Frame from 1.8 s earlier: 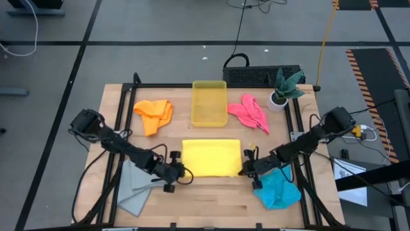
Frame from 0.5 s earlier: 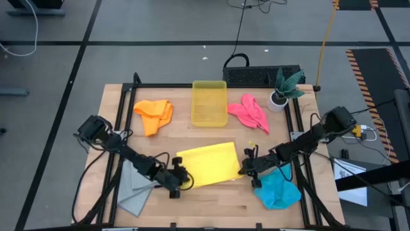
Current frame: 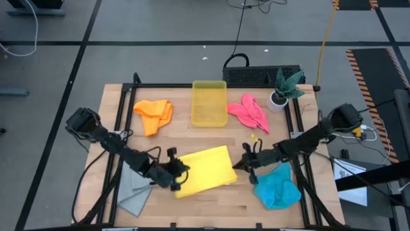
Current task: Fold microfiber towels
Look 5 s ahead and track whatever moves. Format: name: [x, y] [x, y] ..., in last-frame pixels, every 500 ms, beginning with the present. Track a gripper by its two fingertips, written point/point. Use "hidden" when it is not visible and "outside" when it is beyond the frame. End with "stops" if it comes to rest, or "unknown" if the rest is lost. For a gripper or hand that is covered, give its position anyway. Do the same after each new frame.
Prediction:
yellow microfiber towel: [204, 171] [204, 169] [204, 168] [207, 164] [209, 162] [211, 162] [214, 162] [216, 165] [216, 169] stops
robot's left gripper: [189, 167]/[189, 168] [173, 159]/[173, 159] [179, 163]/[179, 163] [179, 168]/[179, 169] [191, 170]/[191, 170] [184, 167]/[184, 167] [190, 181]/[190, 181] [200, 154]/[200, 154] [198, 160]/[198, 160] [201, 144]/[201, 144] [196, 143]/[196, 144]
robot's right gripper: [232, 167]/[232, 167] [229, 158]/[229, 158] [230, 159]/[230, 159] [233, 158]/[233, 158] [228, 166]/[228, 166] [218, 177]/[218, 177] [224, 170]/[224, 170] [229, 182]/[229, 182] [235, 194]/[235, 194] [223, 154]/[223, 154] [225, 148]/[225, 148]

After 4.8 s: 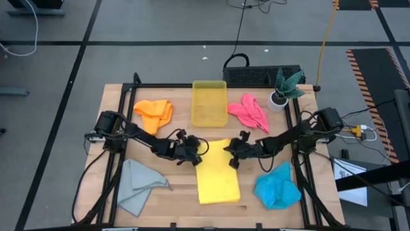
yellow microfiber towel: [216, 171] [213, 169] [211, 166] [210, 166] [210, 166] [210, 166] [211, 167] [213, 171] [216, 180] [214, 174] [212, 167]
robot's left gripper: [197, 144]/[198, 144] [200, 150]/[201, 151] [195, 150]/[195, 150] [195, 151]/[195, 151] [201, 162]/[201, 163] [203, 164]/[203, 164] [206, 160]/[206, 160] [199, 154]/[199, 154] [205, 163]/[205, 164] [204, 168]/[204, 168] [198, 174]/[198, 174]
robot's right gripper: [226, 148]/[226, 148] [221, 151]/[221, 151] [226, 165]/[226, 165] [223, 174]/[223, 174] [228, 187]/[228, 185] [222, 201]/[219, 194] [216, 192]/[215, 188] [219, 197]/[219, 197] [219, 201]/[219, 201] [213, 174]/[213, 174] [213, 172]/[213, 172]

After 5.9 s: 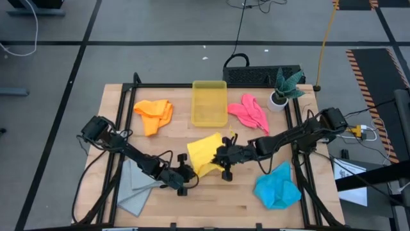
yellow microfiber towel: [208, 155] [209, 160] [211, 165] [213, 170] stops
robot's left gripper: [197, 175]/[197, 176] [205, 168]/[205, 168] [207, 184]/[207, 184] [196, 167]/[196, 168] [189, 160]/[189, 160] [191, 164]/[191, 165] [197, 167]/[197, 167] [194, 167]/[195, 167] [193, 165]/[193, 166] [198, 164]/[198, 164] [191, 159]/[191, 159]
robot's right gripper: [211, 163]/[211, 163] [213, 170]/[213, 170] [214, 172]/[214, 172] [210, 165]/[210, 165] [209, 161]/[209, 161] [210, 161]/[210, 161] [209, 162]/[209, 162] [209, 160]/[209, 159] [213, 152]/[213, 147] [222, 157]/[223, 156] [226, 159]/[226, 159]

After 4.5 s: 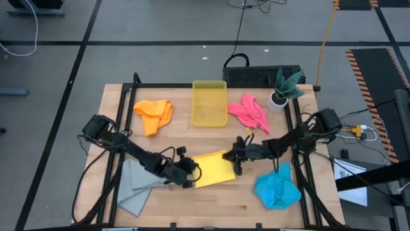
robot's left gripper: [198, 164]/[198, 164] [191, 159]/[191, 159] [199, 164]/[199, 164] [196, 162]/[196, 162] [203, 174]/[203, 174] [197, 177]/[197, 177] [201, 177]/[201, 178] [195, 171]/[195, 171] [195, 168]/[196, 168] [191, 167]/[191, 167] [202, 174]/[202, 174]
robot's right gripper: [222, 157]/[223, 156] [226, 159]/[226, 159] [224, 175]/[224, 175] [230, 181]/[230, 181] [222, 170]/[222, 170] [228, 160]/[228, 160] [224, 167]/[224, 167] [226, 172]/[226, 172] [223, 188]/[223, 187] [226, 170]/[226, 170] [225, 173]/[225, 173]

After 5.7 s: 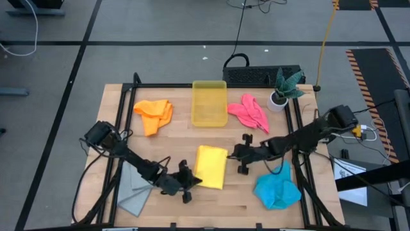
robot's left gripper: [202, 180]/[203, 180] [204, 151]/[204, 151] [204, 156]/[204, 156] [199, 159]/[200, 160] [206, 171]/[206, 172] [201, 187]/[201, 190] [201, 182]/[199, 188] [202, 181]/[202, 181] [196, 184]/[195, 184] [192, 184]/[192, 185] [194, 185]/[192, 191]
robot's right gripper: [231, 156]/[231, 155] [221, 171]/[221, 170] [221, 172]/[221, 172] [221, 157]/[221, 157] [221, 175]/[221, 175] [220, 180]/[220, 178] [220, 180]/[220, 178] [220, 180]/[220, 178] [221, 179]/[221, 177] [218, 171]/[218, 171] [220, 169]/[220, 169]

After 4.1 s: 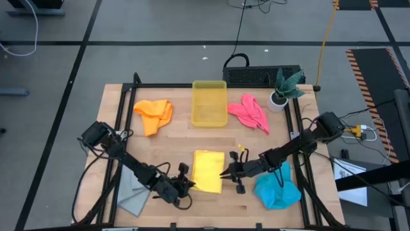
yellow microfiber towel: [208, 171] [207, 170] [208, 170] [211, 170] [212, 170] [212, 170] [212, 171] [211, 170] [211, 170] [211, 179] [210, 179]
robot's left gripper: [195, 184]/[195, 184] [191, 183]/[191, 184] [194, 182]/[193, 189] [195, 184]/[195, 188] [199, 186]/[199, 188] [206, 163]/[206, 163] [200, 158]/[200, 158] [200, 157]/[200, 157] [202, 160]/[202, 160] [204, 166]/[205, 166] [199, 167]/[199, 167]
robot's right gripper: [220, 177]/[220, 176] [219, 170]/[219, 170] [219, 171]/[219, 171] [221, 172]/[221, 172] [225, 183]/[225, 183] [218, 197]/[216, 191] [216, 194]/[214, 189] [214, 191]/[212, 184] [214, 187]/[214, 186] [215, 195]/[215, 195] [213, 190]/[213, 190]

